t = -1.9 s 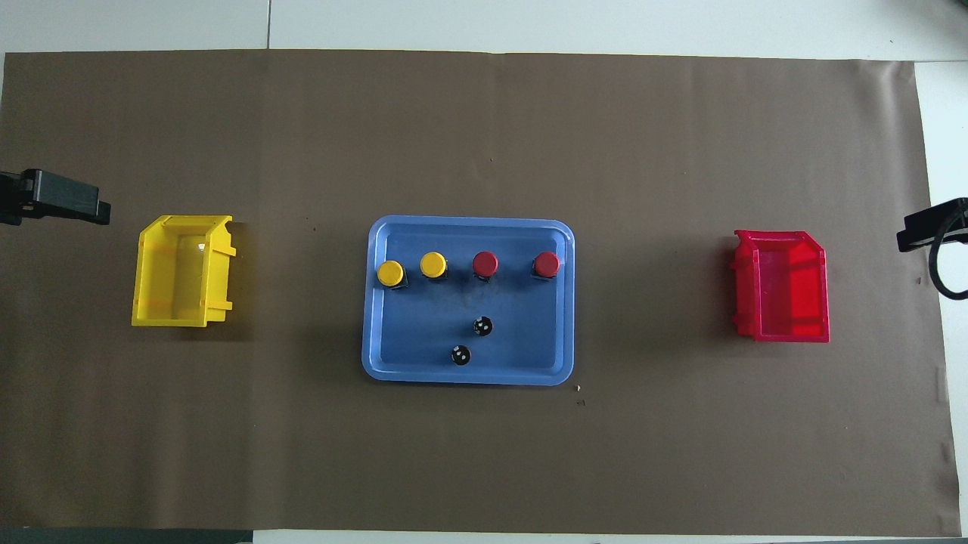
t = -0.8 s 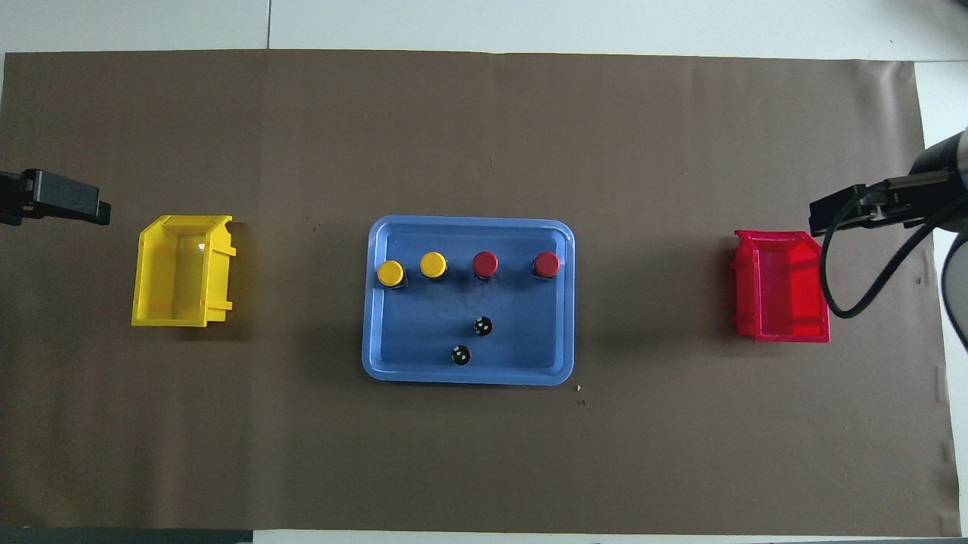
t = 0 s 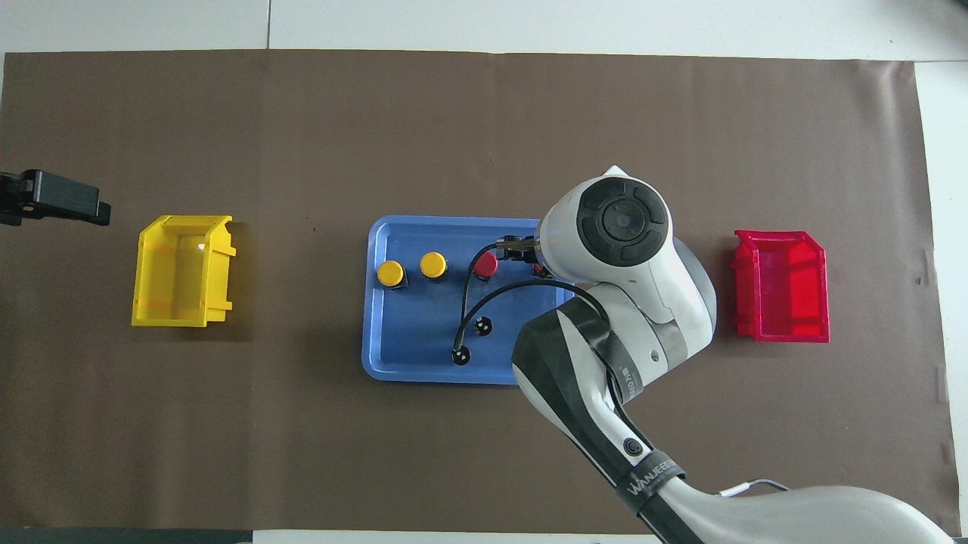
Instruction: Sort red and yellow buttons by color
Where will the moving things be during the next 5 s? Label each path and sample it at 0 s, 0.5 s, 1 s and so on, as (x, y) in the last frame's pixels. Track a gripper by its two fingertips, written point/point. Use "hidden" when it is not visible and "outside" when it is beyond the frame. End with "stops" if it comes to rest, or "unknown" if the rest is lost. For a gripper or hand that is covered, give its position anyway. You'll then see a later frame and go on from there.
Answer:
red button: (544, 266) hidden hidden hidden hidden hidden hidden hidden hidden hidden (785, 302)
yellow button: (392, 275) (392, 275) (392, 275) (392, 275) (392, 275) hidden (392, 275) (384, 269) (280, 256) (184, 266) (162, 287)
robot's left gripper: (99, 212)/(15, 213) (99, 213)/(15, 213) (99, 213)/(15, 213) (143, 190)/(62, 197) (378, 260)/(320, 265) (409, 278)/(362, 282) (406, 270)/(364, 274) (401, 264)/(377, 267) (304, 250)/(276, 251) (142, 254)/(113, 253) (165, 278)/(139, 277)
robot's right gripper: (579, 252)/(519, 251) (568, 265)/(520, 265) (561, 261)/(524, 262) (576, 244)/(552, 245) (800, 249)/(774, 254) (823, 274)/(800, 280) (801, 292)/(779, 298) (805, 293)/(770, 302) (815, 237)/(758, 253) (551, 238)/(491, 239) (511, 250)/(464, 250)

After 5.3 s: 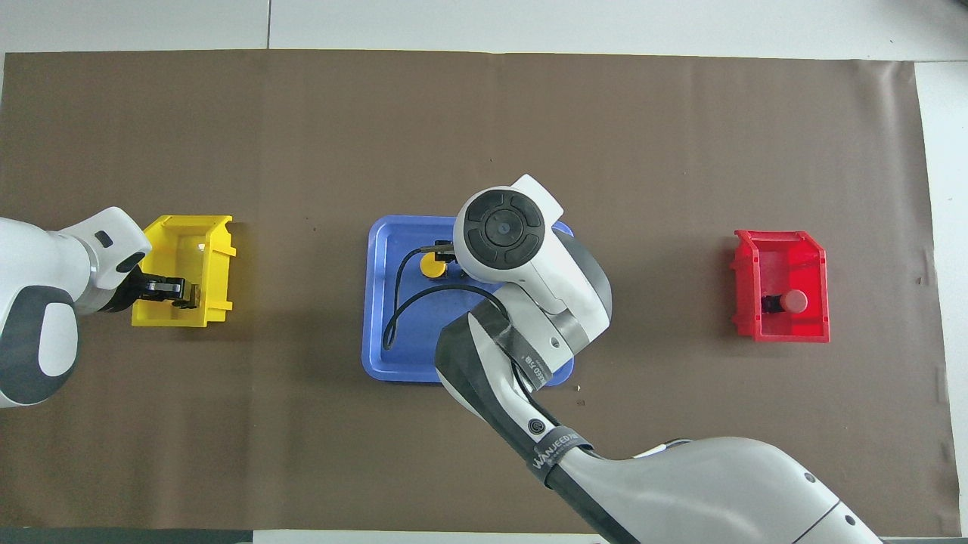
red button: hidden hidden hidden hidden (798, 229) (796, 247) (781, 268) stops
yellow button: (434, 266) (434, 266) (434, 266) (434, 266) (434, 266) (434, 266) (434, 266) (434, 266) (419, 262) (200, 219) (161, 229)
robot's left gripper: (181, 289)/(155, 288) (190, 289)/(166, 288) (189, 289)/(165, 288) (191, 275)/(141, 272) (213, 220)/(142, 224) (401, 245)/(343, 251) (449, 258)/(397, 264) (445, 257)/(413, 262) (391, 239)/(365, 243) (158, 201)/(128, 199) (159, 220)/(132, 216)
robot's right gripper: (508, 254)/(465, 254) (509, 257)/(470, 259) (502, 256)/(478, 257) (643, 203)/(614, 208) (822, 209)/(794, 217) (817, 236)/(791, 243) (799, 258)/(775, 265) (806, 254)/(770, 264) (889, 213)/(821, 232) outside/(885, 233) outside/(889, 233)

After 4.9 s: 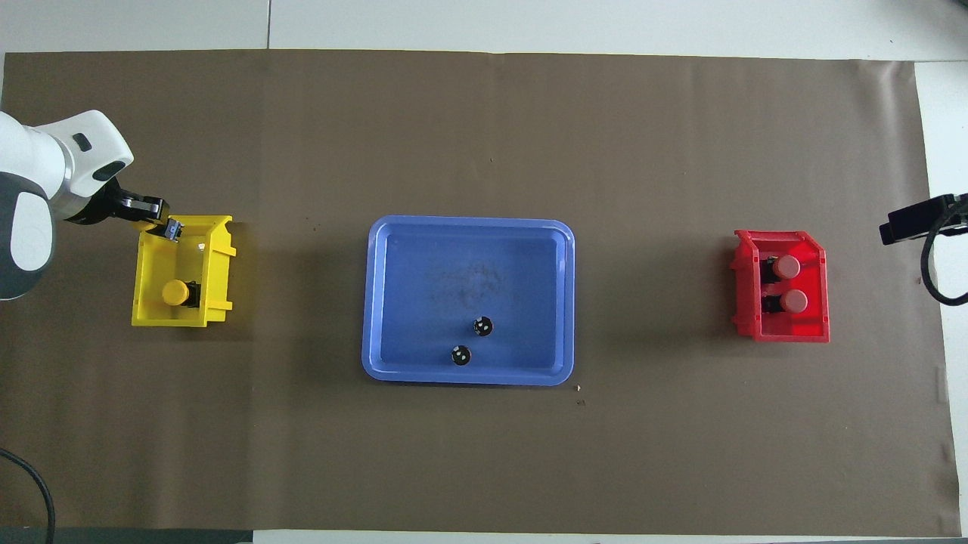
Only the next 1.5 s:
yellow button: (159, 227) (173, 245) (181, 246) (181, 245)
robot's left gripper: (158, 216)/(131, 212) (169, 236)/(143, 232) (186, 238)/(161, 235) (181, 231)/(141, 228)

